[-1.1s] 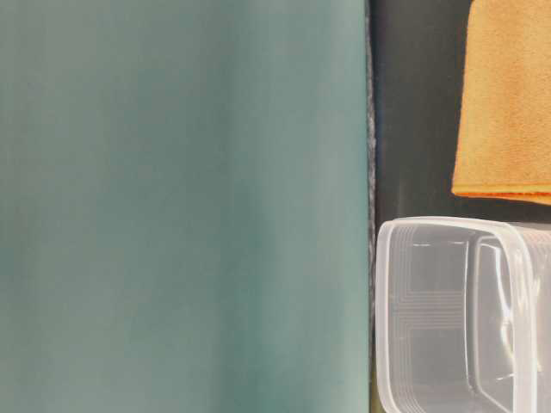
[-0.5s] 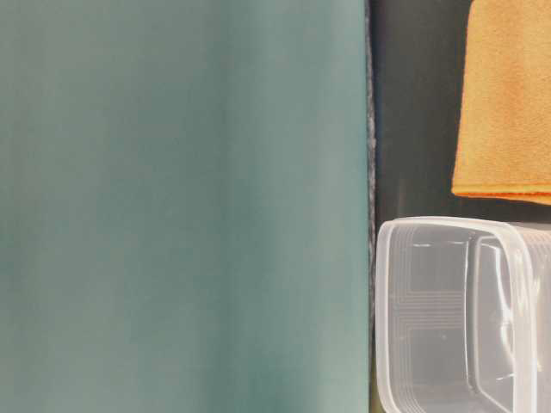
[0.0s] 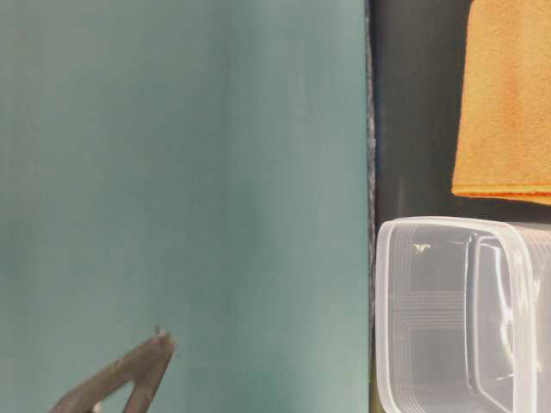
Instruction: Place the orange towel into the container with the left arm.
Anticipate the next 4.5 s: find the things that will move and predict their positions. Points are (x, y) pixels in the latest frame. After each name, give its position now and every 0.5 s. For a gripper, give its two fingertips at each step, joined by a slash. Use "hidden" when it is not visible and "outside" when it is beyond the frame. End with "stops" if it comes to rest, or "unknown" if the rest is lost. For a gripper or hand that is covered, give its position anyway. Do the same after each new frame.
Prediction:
orange towel: (510, 96) (510, 96) (510, 96) (510, 96) (522, 96) (289, 96) (269, 301) (327, 324) (428, 323) (482, 320)
robot gripper: (173, 341)/(164, 334) (263, 200)/(257, 190) (453, 68)/(444, 53) (549, 69)/(549, 53) (549, 69)/(549, 62) (247, 88)/(241, 80) (233, 317)/(226, 311) (272, 342)/(261, 330) (248, 357)/(239, 331) (145, 375)/(152, 341)

